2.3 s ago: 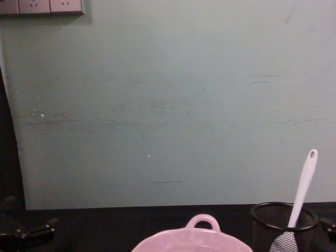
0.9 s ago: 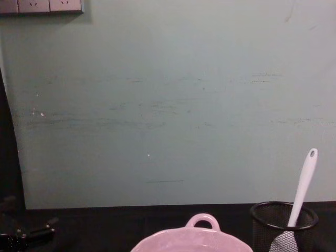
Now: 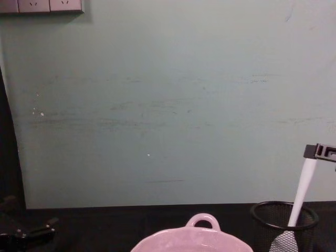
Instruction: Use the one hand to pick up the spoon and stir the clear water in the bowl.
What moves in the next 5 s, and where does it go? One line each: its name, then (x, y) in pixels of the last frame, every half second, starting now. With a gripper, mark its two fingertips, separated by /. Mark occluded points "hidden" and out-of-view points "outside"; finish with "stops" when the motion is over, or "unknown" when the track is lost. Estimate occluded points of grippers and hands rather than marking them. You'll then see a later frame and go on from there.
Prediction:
white silicone spatula: (295, 216) (295, 216) (295, 216) (294, 215) (294, 202) (281, 165) (245, 118) (206, 130) (193, 178) (182, 200) (169, 202)
robot's right gripper: (309, 152)/outside (290, 155)/(320, 169) (293, 155)/(318, 167) (302, 159)/(312, 164) (307, 157)/(311, 158) (299, 92)/(303, 93) (268, 30)/(272, 30) (201, 70)/(205, 69) (194, 121)/(198, 119) (180, 155)/(184, 153) (168, 147)/(172, 145)

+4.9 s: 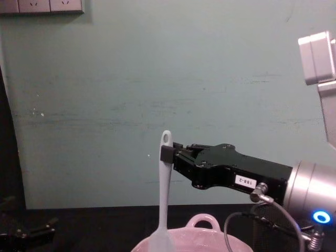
white silicone spatula: (163, 207) (190, 193) (192, 209) (176, 206) (184, 199) (199, 204) (175, 210) (179, 197) (197, 203) (181, 221) (179, 206)
robot's right gripper: (165, 152)/(169, 149) (188, 141)/(193, 138) (194, 157)/(198, 154) (168, 149)/(173, 147) (186, 141)/(190, 139) (201, 150)/(205, 148) (174, 152)/(179, 150) (177, 145)/(181, 142) (201, 148)/(206, 145) (182, 163)/(187, 161) (174, 151)/(179, 149)

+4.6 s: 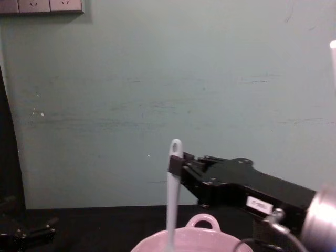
white silicone spatula: (172, 223) (181, 202) (176, 210) (171, 219) (173, 222) (176, 224) (180, 226) (179, 212) (207, 200) (192, 221) (167, 218)
robot's right gripper: (174, 162)/(179, 159) (180, 150)/(185, 148) (206, 149)/(211, 147) (180, 164)/(185, 162) (173, 153)/(179, 151) (212, 145)/(217, 143) (185, 167)/(190, 165) (168, 159)/(174, 157) (205, 145)/(210, 143) (195, 164)/(200, 162) (161, 163)/(166, 161)

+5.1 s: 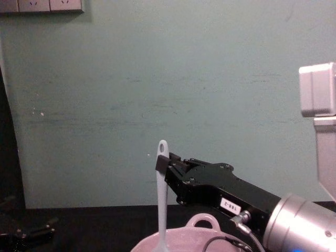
white silicone spatula: (162, 216) (195, 198) (204, 207) (216, 184) (242, 157) (267, 173) (291, 189) (299, 205) (299, 213) (299, 215) (298, 216)
robot's right gripper: (162, 160)/(167, 158) (192, 147)/(197, 145) (202, 151)/(207, 150) (220, 122)/(225, 122) (257, 80)/(261, 81) (314, 78)/(318, 80) (318, 121)/(321, 123) (314, 151)/(318, 153) (313, 160)/(317, 162) (309, 157)/(318, 162) (300, 152)/(324, 165)

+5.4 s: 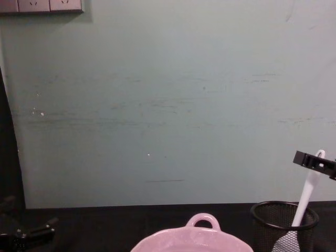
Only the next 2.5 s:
robot's right gripper: (298, 157)/(332, 165) (307, 170)/outside outside outside outside outside

